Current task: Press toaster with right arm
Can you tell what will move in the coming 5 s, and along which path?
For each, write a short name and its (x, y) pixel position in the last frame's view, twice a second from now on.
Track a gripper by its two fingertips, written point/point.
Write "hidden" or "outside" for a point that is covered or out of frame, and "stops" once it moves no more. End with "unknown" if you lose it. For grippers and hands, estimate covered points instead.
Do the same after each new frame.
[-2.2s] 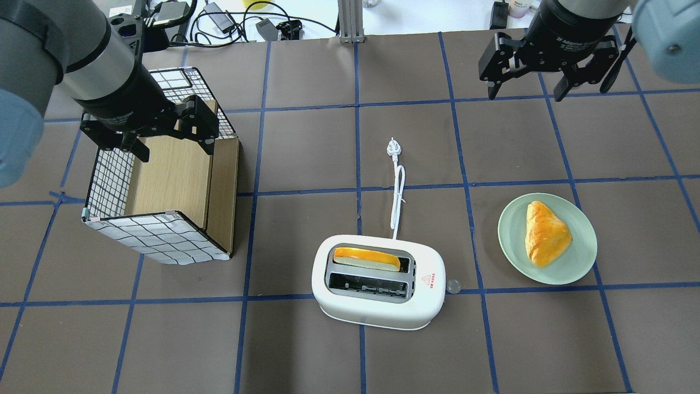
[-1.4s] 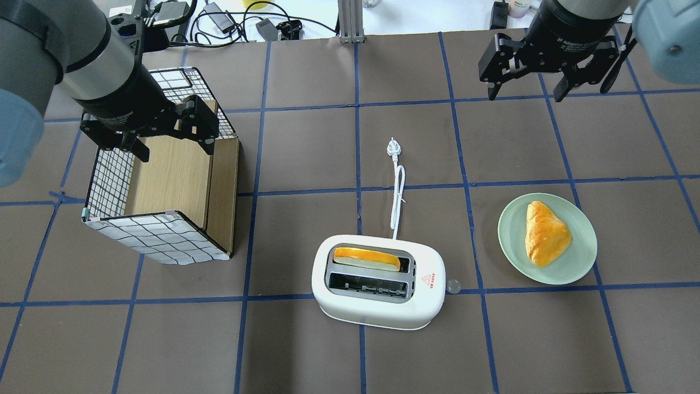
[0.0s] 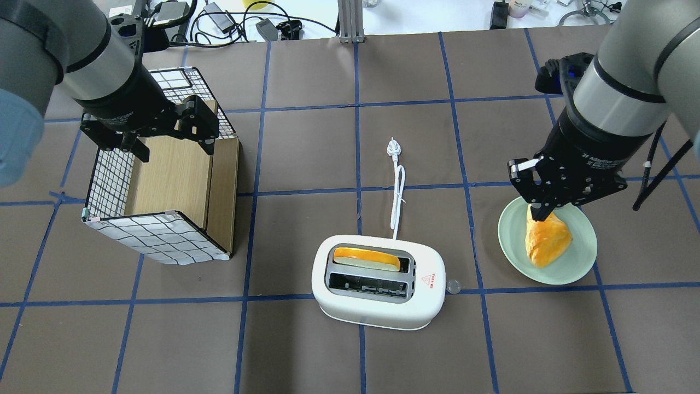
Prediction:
robot's right gripper: (537, 213)/(537, 213) (516, 249)/(516, 249) (488, 270)/(488, 270) (473, 275)/(473, 275) (458, 278)/(458, 278) (454, 281)/(454, 281) stops

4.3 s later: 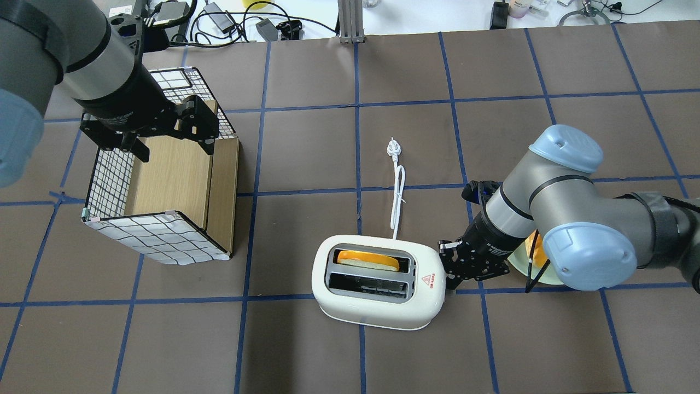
robot's right gripper: (450, 284)/(450, 284) (451, 285)/(451, 285) (456, 272)/(456, 272) (470, 238)/(470, 238) (505, 171)/(507, 171) (497, 118)/(546, 122) (504, 111)/(565, 107) (497, 101)/(557, 96) (482, 97)/(542, 95) (482, 98)/(542, 93) (492, 97)/(551, 95)

